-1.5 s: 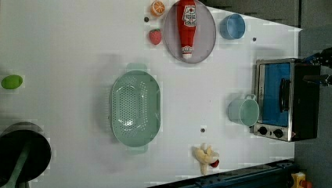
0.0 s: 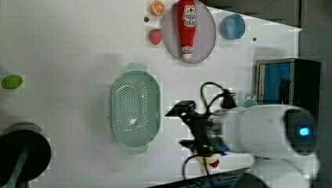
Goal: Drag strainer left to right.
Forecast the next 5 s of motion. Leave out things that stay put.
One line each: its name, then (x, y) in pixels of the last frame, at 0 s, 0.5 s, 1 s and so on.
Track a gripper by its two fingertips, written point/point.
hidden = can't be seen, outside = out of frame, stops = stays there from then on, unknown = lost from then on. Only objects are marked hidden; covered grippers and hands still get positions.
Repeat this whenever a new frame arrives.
green oval strainer: (135, 109) (135, 109) (136, 108) (140, 105) (146, 105) (152, 105) (166, 105) (186, 104) (196, 102) (204, 99) (217, 102)
black robot gripper: (165, 115)/(179, 142) (142, 104)/(151, 133) (139, 94)/(143, 120) (146, 91)/(149, 116) (153, 90)/(156, 114) (160, 89)/(163, 113) (173, 89)/(176, 112) (190, 90)/(193, 112) (200, 88)/(203, 110) (211, 86)/(213, 107) (221, 90)/(224, 110)

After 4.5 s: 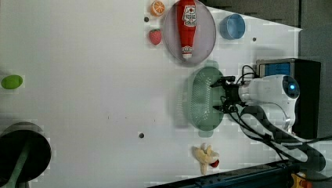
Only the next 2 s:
green oval strainer: (204, 99) (216, 102) (221, 102) stops
black robot gripper: (210, 86)/(213, 107) (221, 89)/(224, 109) (243, 89)/(247, 111) (270, 87)/(275, 112) (288, 86)/(294, 112)

